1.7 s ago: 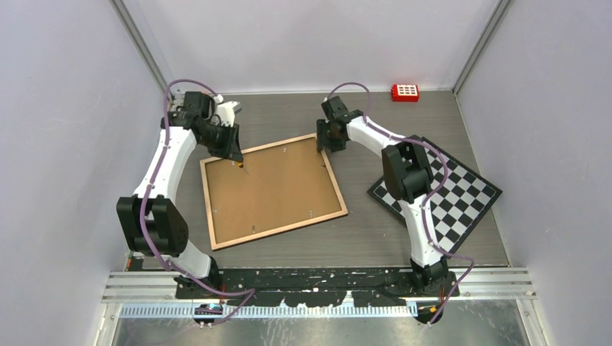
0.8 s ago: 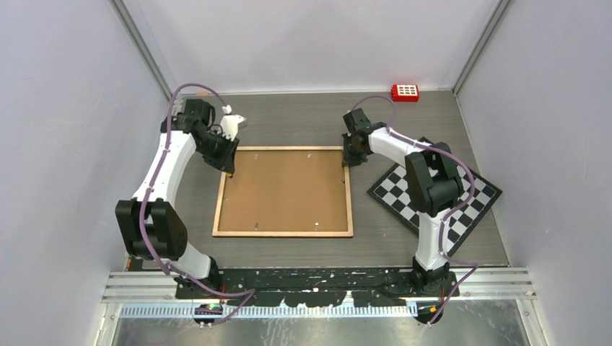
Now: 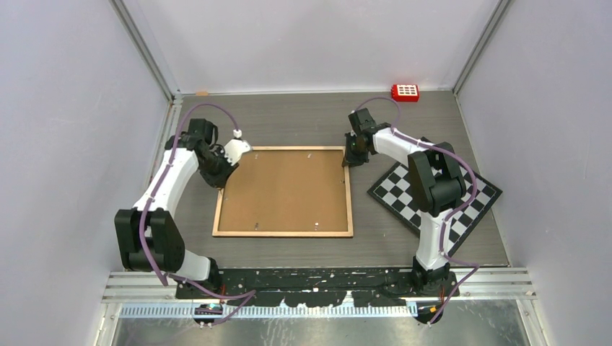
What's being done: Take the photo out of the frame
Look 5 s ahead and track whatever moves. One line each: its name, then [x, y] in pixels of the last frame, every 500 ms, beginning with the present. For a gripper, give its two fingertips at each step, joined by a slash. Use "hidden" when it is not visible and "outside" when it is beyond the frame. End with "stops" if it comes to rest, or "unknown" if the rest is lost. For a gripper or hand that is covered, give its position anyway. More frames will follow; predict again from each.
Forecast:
robot's left gripper: [222, 182]/[224, 185] [224, 185]/[227, 188] [223, 188]/[225, 192] [224, 194]/[226, 198] [221, 182]/[224, 186] [221, 183]/[224, 186] [222, 187]/[225, 190] [223, 189]/[225, 193] [226, 191]/[229, 194] [229, 190]/[232, 193] [230, 187]/[233, 190]

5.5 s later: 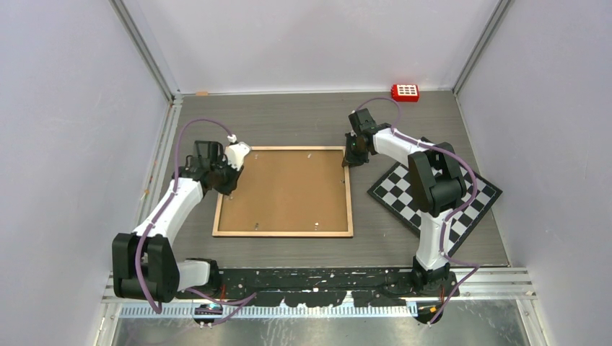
orange-handled screwdriver: [227, 193] [234, 188] [263, 167] [276, 164] [279, 166] [276, 162] [280, 170] [283, 175] [289, 173] [302, 173] [316, 176]
robot's left gripper: [232, 184]/[236, 186] [239, 179]/[243, 181] [263, 157]/[267, 158] [279, 158]/[281, 157] [285, 164]/[287, 163] [281, 174]/[288, 173] [285, 181]/[290, 181] [288, 180]/[290, 180] [289, 173]/[291, 175] [303, 171]/[306, 174] [317, 172]/[318, 175]
robot's right gripper: [346, 166]/[349, 166] [346, 166]/[349, 166] [332, 165]/[353, 165] [305, 182]/[315, 169] [290, 191]/[297, 179] [292, 184]/[292, 184] [294, 190]/[294, 190] [295, 194]/[295, 193] [319, 173]/[329, 165] [347, 178]/[357, 179] [344, 177]/[352, 179]

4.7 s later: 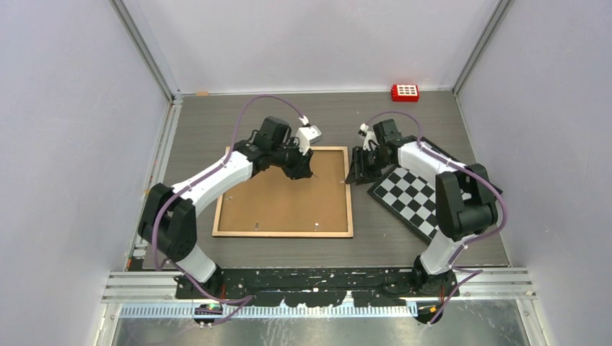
orange-handled screwdriver: [308, 174] [320, 177] [327, 177] [332, 177] [332, 176] [333, 176] [332, 180] [330, 182] [328, 184] [325, 183] [323, 181]
robot's left gripper: [308, 171]/[310, 174] [321, 174]/[323, 178] [332, 172]/[334, 175] [335, 176]/[336, 179] [336, 171]/[337, 175] [337, 174]/[338, 178] [336, 177]/[337, 181] [331, 183]/[332, 187] [326, 183]/[327, 186] [322, 182]/[323, 186] [320, 182]/[322, 186]

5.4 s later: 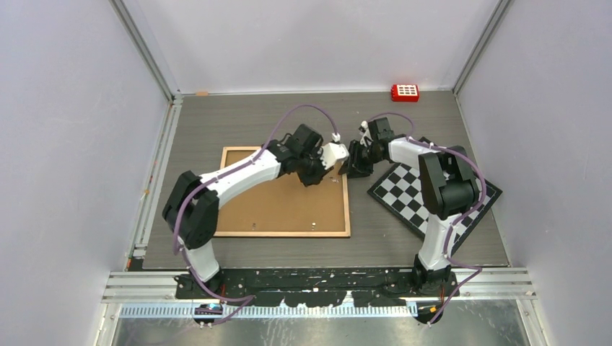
orange-handled screwdriver: [320, 179] [290, 159] [239, 156] [196, 170] [187, 186] [191, 193] stops
robot's left gripper: [317, 178]/[318, 181] [291, 159]/[293, 161] [249, 153]/[252, 153] [194, 165]/[198, 165] [190, 183]/[194, 183] [191, 192]/[195, 192] [189, 192]/[200, 193] [184, 193]/[201, 194] [198, 163]/[216, 178] [264, 213]/[266, 236] [284, 221]/[283, 240]
robot's right gripper: [340, 173]/[348, 176] [339, 161]/[352, 163] [342, 160]/[355, 157] [345, 163]/[358, 160] [347, 167]/[361, 165] [349, 171]/[363, 168] [349, 172]/[363, 170] [349, 172]/[364, 170] [351, 169]/[373, 164] [355, 162]/[379, 159] [354, 182]/[376, 183]

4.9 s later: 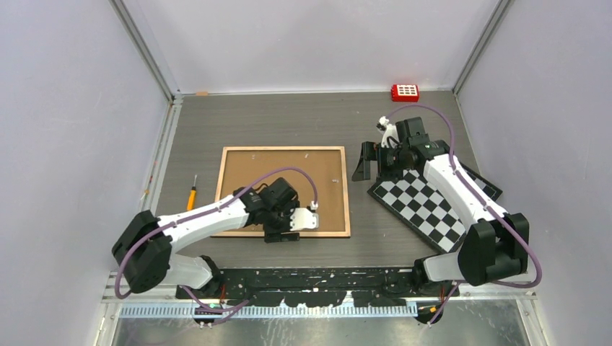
picture frame with landscape photo: [281, 190] [283, 188] [288, 187] [293, 184] [287, 177] [285, 175] [285, 175] [286, 173] [286, 178] [288, 189] [286, 196]
robot's left gripper: [281, 220]/[281, 239] [287, 228]/[286, 236] [291, 229]/[291, 231] [296, 223]/[296, 225] [293, 212]/[293, 218] [293, 196]/[291, 224] [294, 194]/[288, 219] [294, 188]/[294, 194] [296, 183]/[296, 190] [295, 190]/[294, 198] [296, 178]/[298, 184]
robot's right gripper: [354, 179]/[376, 180] [351, 190]/[371, 194] [347, 198]/[365, 204] [341, 199]/[354, 209] [341, 192]/[344, 196] [340, 191]/[343, 196] [340, 190]/[343, 195] [341, 187]/[344, 193] [345, 174]/[358, 190] [358, 170]/[373, 183] [359, 178]/[374, 191]

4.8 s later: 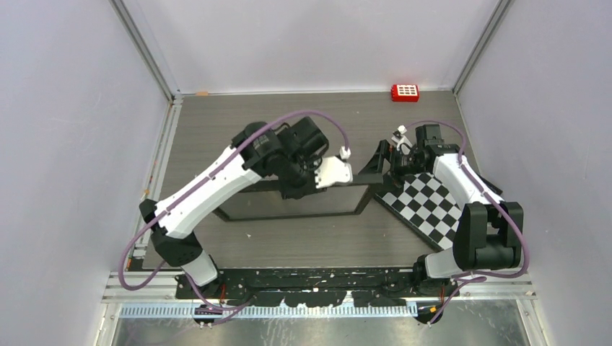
picture frame with landscape photo: [292, 197] [278, 192] [269, 175] [279, 181] [286, 182] [290, 184] [291, 186] [297, 187] [305, 187] stops
robot's left gripper: [299, 189]/[300, 196] [285, 162]/[288, 166] [254, 145]/[258, 144] [251, 166]/[254, 163] [255, 170]/[258, 166] [253, 180]/[263, 172] [234, 181]/[254, 175] [244, 185]/[262, 183] [251, 187]/[270, 188] [244, 193]/[264, 193] [249, 196]/[260, 196]
robot's right gripper: [359, 176]/[373, 189] [364, 178]/[380, 191] [366, 179]/[382, 192] [364, 175]/[379, 189] [356, 177]/[371, 190] [349, 180]/[365, 191] [343, 184]/[361, 192] [335, 183]/[354, 189] [339, 196]/[359, 202] [340, 197]/[359, 203] [338, 202]/[353, 206]

